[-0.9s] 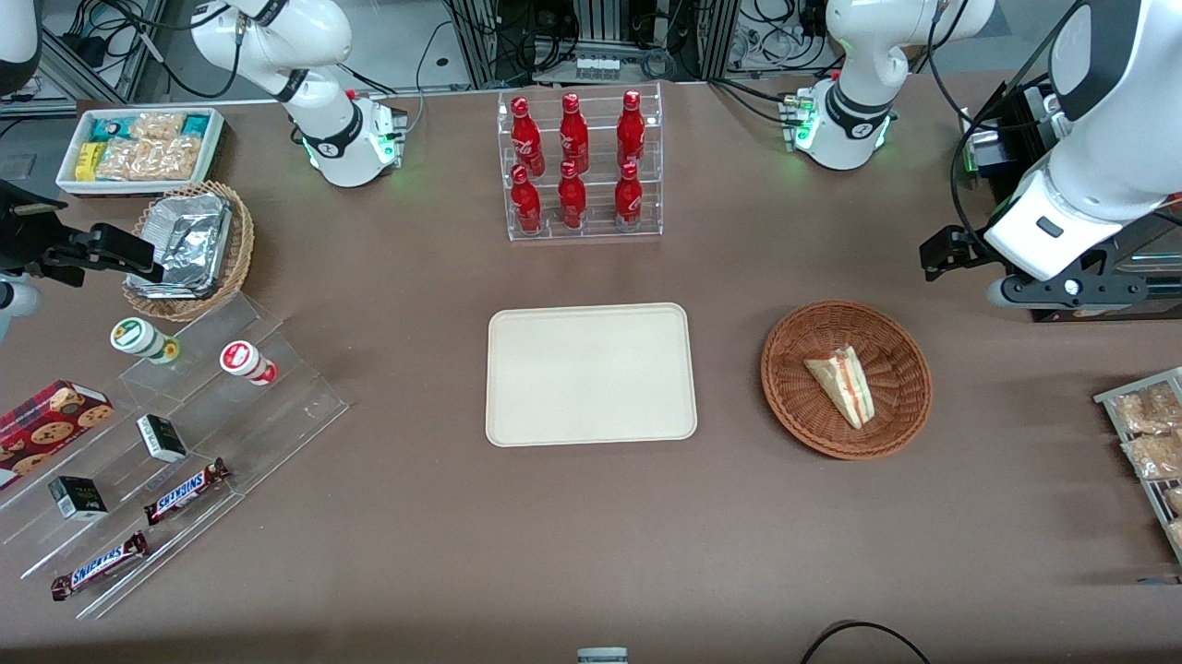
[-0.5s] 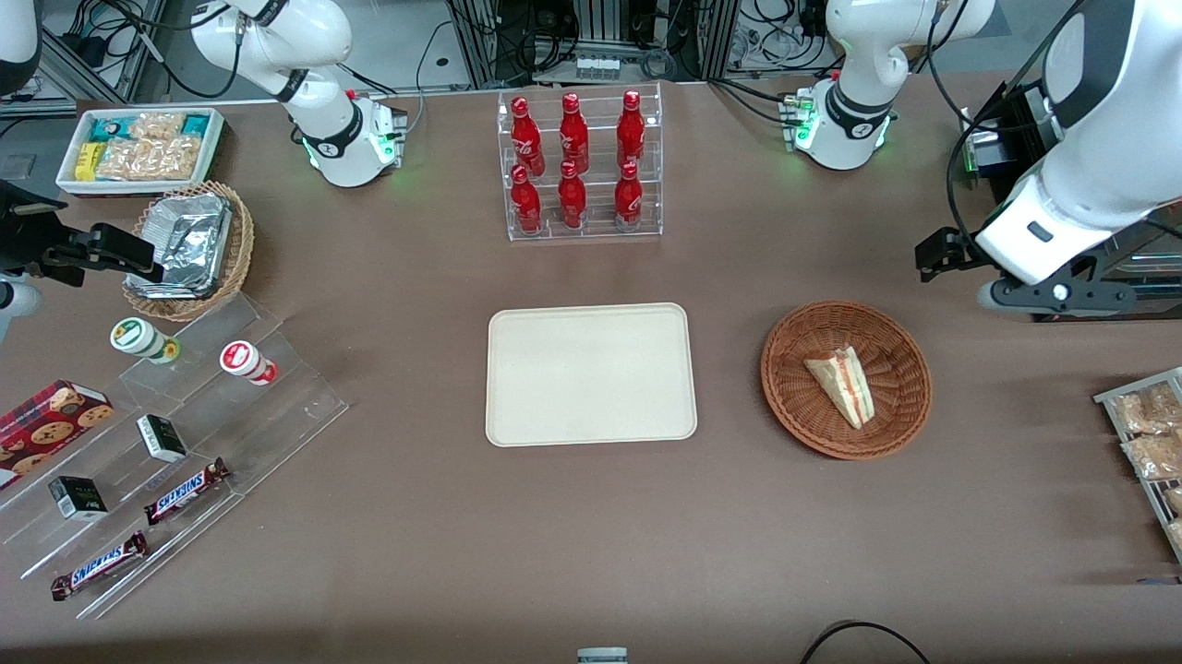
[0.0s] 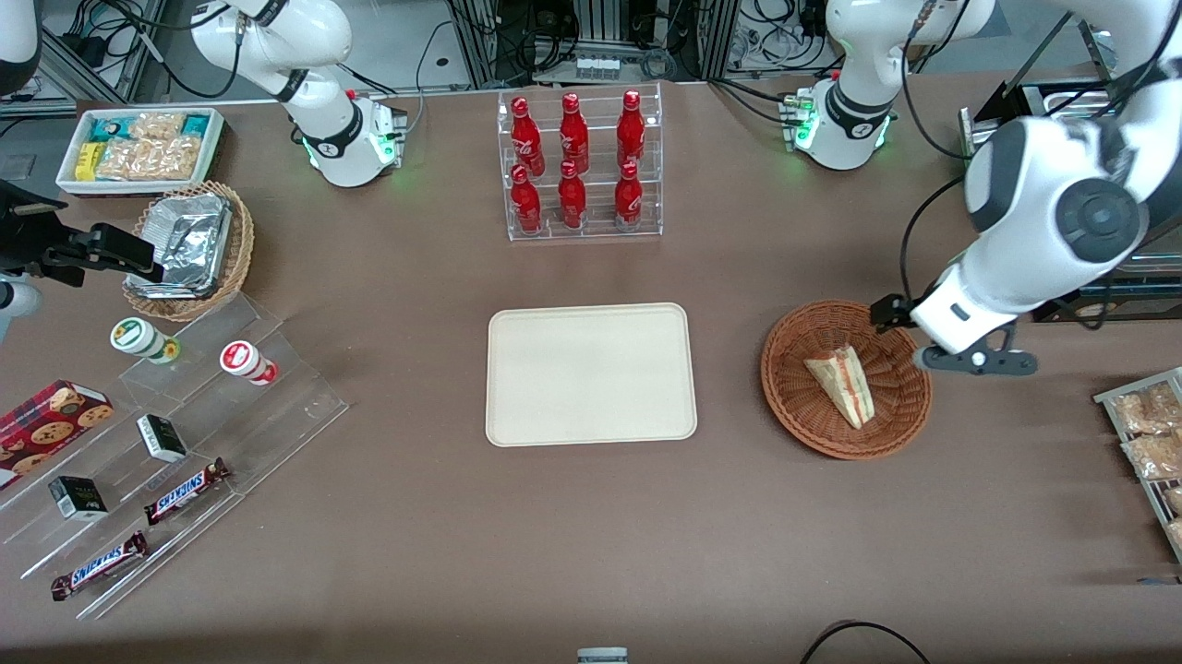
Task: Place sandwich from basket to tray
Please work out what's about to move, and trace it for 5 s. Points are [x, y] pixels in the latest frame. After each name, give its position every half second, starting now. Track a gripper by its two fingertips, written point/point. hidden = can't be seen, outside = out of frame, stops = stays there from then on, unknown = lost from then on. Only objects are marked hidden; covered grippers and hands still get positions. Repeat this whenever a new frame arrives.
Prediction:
triangular sandwich: [844, 386] [844, 386] [844, 386] [844, 386] [849, 389] [828, 394] [740, 392] [645, 390] [600, 375] [587, 372] [585, 374]
gripper: [882, 327]/[946, 331] [852, 351]/[906, 347] [830, 376]/[870, 350] [822, 382]/[855, 357] [835, 376]/[849, 367] [829, 379]/[838, 374] [723, 374]/[733, 372] [639, 367]/[649, 365] [589, 349]/[598, 348] [581, 352]/[590, 350] [572, 358]/[596, 354]

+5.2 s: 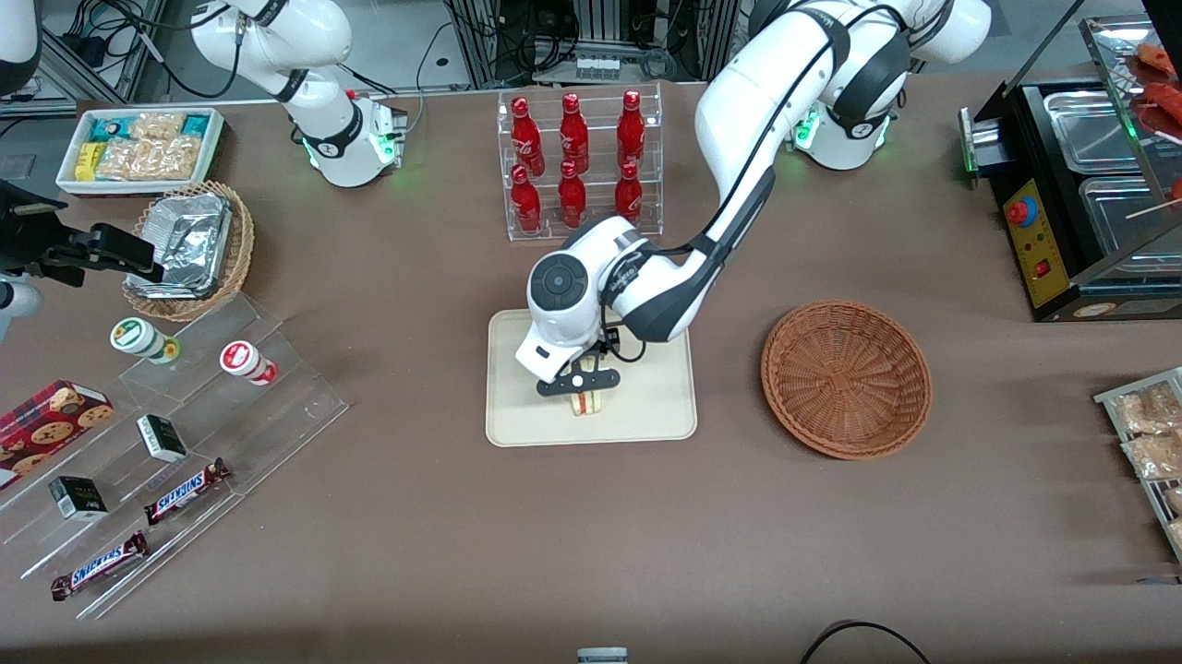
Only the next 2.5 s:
gripper: [558, 361]/[599, 355] [567, 365]/[621, 355] [660, 401]/[718, 390] [799, 411]/[861, 409] [893, 355]/[963, 362] [961, 283]/[1039, 285]

